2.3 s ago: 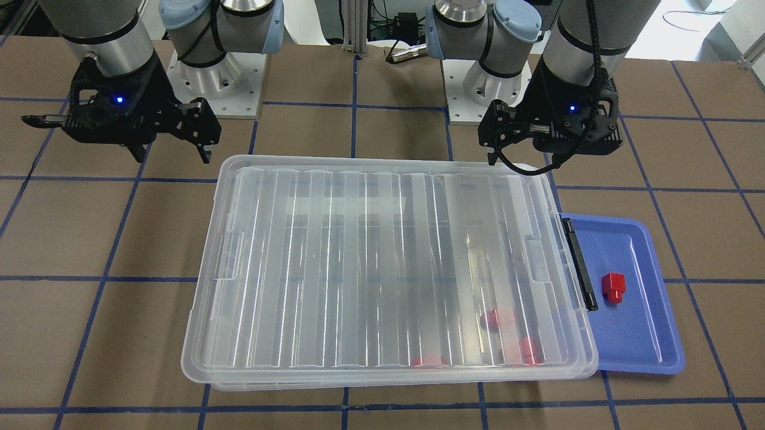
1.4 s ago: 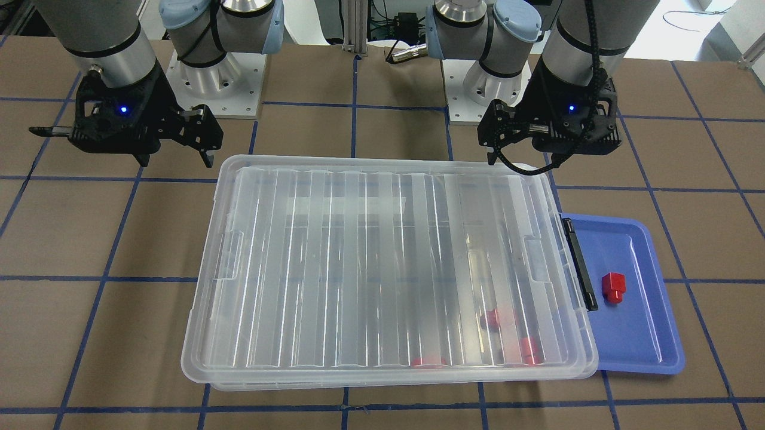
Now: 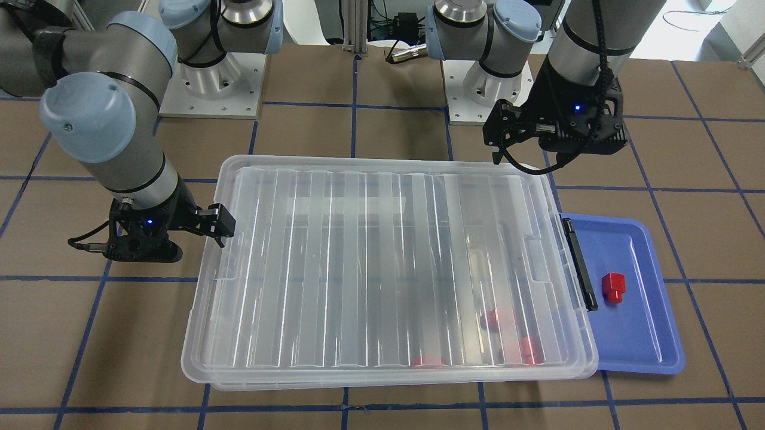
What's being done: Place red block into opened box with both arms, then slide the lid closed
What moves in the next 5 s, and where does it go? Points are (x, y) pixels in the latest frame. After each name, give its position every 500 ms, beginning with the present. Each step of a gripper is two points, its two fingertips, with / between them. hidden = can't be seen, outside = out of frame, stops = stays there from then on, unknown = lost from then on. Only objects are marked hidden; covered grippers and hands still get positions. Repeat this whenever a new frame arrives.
clear plastic lid: (387, 270) (381, 270) (368, 270) (343, 270) (322, 271) (302, 272) (282, 274) (267, 275) (260, 275) (253, 276) (249, 275)
red block: (613, 287) (613, 287) (613, 287) (613, 287) (613, 287) (615, 287) (617, 288) (619, 289) (639, 272) (641, 258) (590, 252)
robot's left gripper: (553, 164)/(495, 161) (607, 179)/(551, 173) (662, 207)/(611, 196) (673, 244)/(627, 233) (662, 279)/(619, 268) (642, 291)/(601, 279) (630, 293)/(594, 283) (621, 291)/(606, 287) (639, 278)/(623, 273) (662, 238)/(643, 233) (592, 223)/(572, 218)
robot's right gripper: (221, 241)/(168, 240) (216, 245)/(163, 243) (194, 248)/(140, 244) (176, 248)/(120, 245) (159, 249)/(102, 246) (137, 250)/(80, 247) (116, 253)/(57, 251) (100, 256)/(39, 254) (89, 259)/(26, 257) (80, 257)/(16, 255) (75, 254)/(11, 252)

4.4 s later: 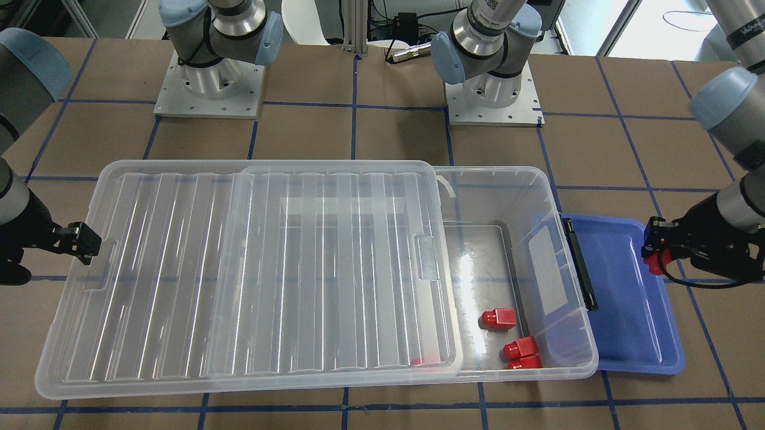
red block: (655, 259) (604, 254) (552, 248) (509, 245) (490, 248) (483, 250) stops
robot's left gripper: (665, 249)/(647, 243) (615, 224)/(595, 219) (549, 228)/(530, 225) (517, 241)/(500, 239) (496, 244)/(480, 242) (486, 248)/(470, 246) (483, 251)/(467, 250) (505, 258)/(463, 253) (523, 237)/(475, 232) (549, 192)/(494, 187) (557, 177)/(500, 171)
robot's right gripper: (83, 258)/(19, 255) (74, 255)/(10, 253) (69, 250)/(2, 247) (66, 248)/outside (72, 243)/(4, 240) (75, 242)/(8, 239) (74, 242)/(7, 240) (73, 242)/(6, 239) (72, 245)/(5, 242) (54, 253)/outside (47, 253)/outside

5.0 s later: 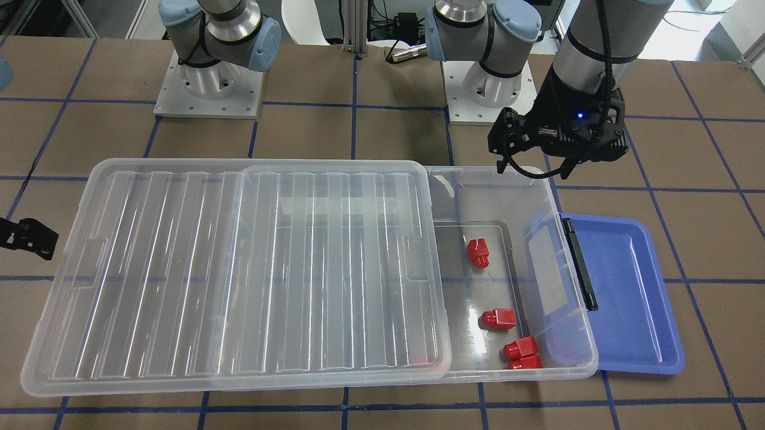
clear plastic lid: (243, 275) (248, 274) (254, 274) (278, 274) (311, 275) (337, 274) (362, 274) (376, 274) stops
robot's right gripper: (47, 253)/outside (58, 251)/outside (79, 248)/(21, 246) (97, 249)/(40, 247) (127, 250)/(70, 246) (157, 251)/(101, 245) (184, 251)/(130, 243) (191, 251)/(136, 243) (182, 236)/(124, 227) (188, 202)/(129, 194) (217, 179)/(161, 176)

